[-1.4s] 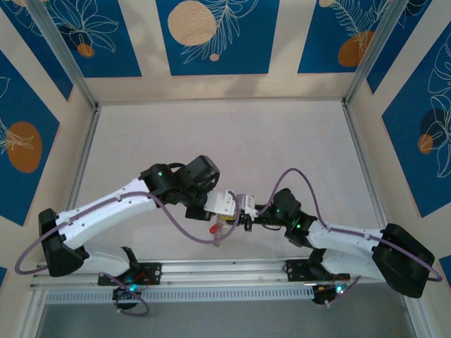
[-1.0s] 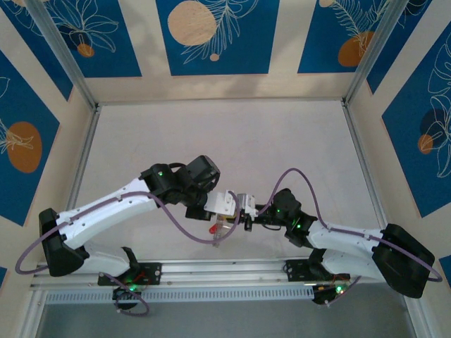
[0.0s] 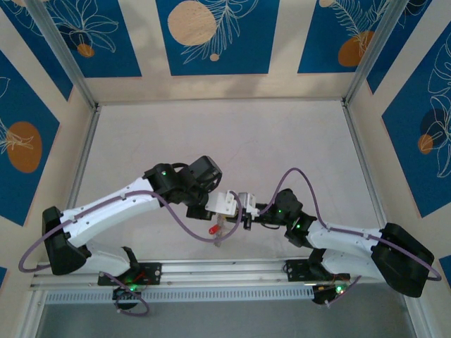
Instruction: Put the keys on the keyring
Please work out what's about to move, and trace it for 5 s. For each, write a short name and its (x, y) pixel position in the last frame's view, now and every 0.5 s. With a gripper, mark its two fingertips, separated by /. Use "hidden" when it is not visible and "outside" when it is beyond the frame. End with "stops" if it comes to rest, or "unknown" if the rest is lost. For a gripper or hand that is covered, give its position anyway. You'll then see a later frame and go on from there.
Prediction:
large metal keyring plate: (221, 220) (220, 220) (219, 219) (218, 217) (218, 219) (220, 221) (219, 219) (221, 213) (221, 206) (221, 203) (223, 207)
key with red tag: (214, 230) (214, 230) (214, 229) (218, 227) (219, 228) (221, 229) (224, 225) (223, 220) (220, 214) (221, 211) (225, 215)
key with black tag: hidden hidden hidden (218, 208) (217, 209) (217, 211) (219, 211) (218, 203) (218, 198) stops
robot's left gripper: (216, 208)/(216, 208) (214, 209)/(214, 209) (212, 205)/(212, 208) (210, 198)/(211, 209) (210, 199)/(210, 209) (214, 202)/(214, 209) (217, 205)/(217, 205) (217, 198)/(217, 198) (218, 198)/(218, 201) (212, 190)/(214, 199) (218, 191)/(221, 203)
robot's right gripper: (219, 210)/(220, 206) (218, 210)/(219, 207) (218, 207)/(218, 206) (221, 203)/(221, 202) (220, 206)/(220, 205) (221, 207)/(221, 206) (222, 205)/(222, 204) (221, 194)/(221, 194) (221, 187)/(221, 187) (222, 188)/(222, 188) (223, 191)/(224, 190)

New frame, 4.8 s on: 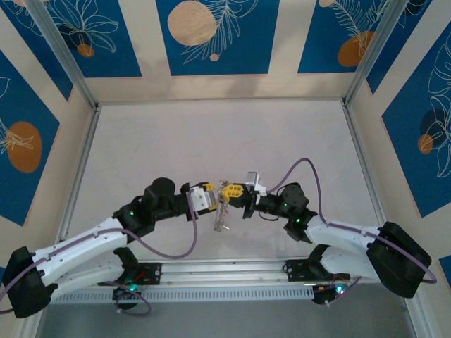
large metal keyring plate: (221, 206) (226, 209) (228, 206) (226, 217) (221, 217) (217, 209) (213, 201) (220, 194) (222, 192) (221, 189) (220, 186)
key with red tag: (223, 213) (228, 218) (229, 215) (225, 223) (220, 223) (220, 217) (220, 210) (229, 210) (226, 213) stops
key with black tag: (221, 197) hidden hidden hidden (217, 214) (214, 218) (210, 221) (214, 211) hidden hidden hidden
robot's left gripper: (215, 189)/(218, 200) (224, 194)/(226, 204) (225, 200)/(225, 201) (220, 204)/(220, 204) (211, 203)/(211, 203) (206, 195)/(206, 195) (209, 180)/(209, 180) (218, 166)/(218, 166) (223, 170)/(223, 170) (219, 170)/(219, 170) (195, 174)/(195, 174)
robot's right gripper: (223, 190)/(223, 190) (224, 192)/(225, 191) (227, 193)/(227, 192) (228, 203)/(228, 202) (224, 206)/(224, 205) (226, 207)/(228, 199) (241, 196)/(247, 183) (257, 188)/(270, 174) (263, 189)/(281, 175) stops

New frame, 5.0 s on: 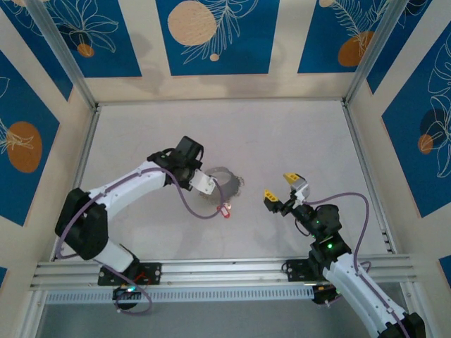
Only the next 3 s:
robot's left gripper: (196, 174)/(196, 174) (184, 183)/(184, 183) (176, 173)/(176, 177) (165, 152)/(171, 160) (148, 161)/(170, 173) (147, 160)/(170, 167) (139, 161)/(162, 164)
robot's right gripper: (266, 188)/(284, 175) (267, 187)/(285, 174) (268, 187)/(286, 174) (262, 192)/(282, 177) (279, 175)/(303, 168) (281, 171)/(304, 167) (279, 162)/(302, 157)

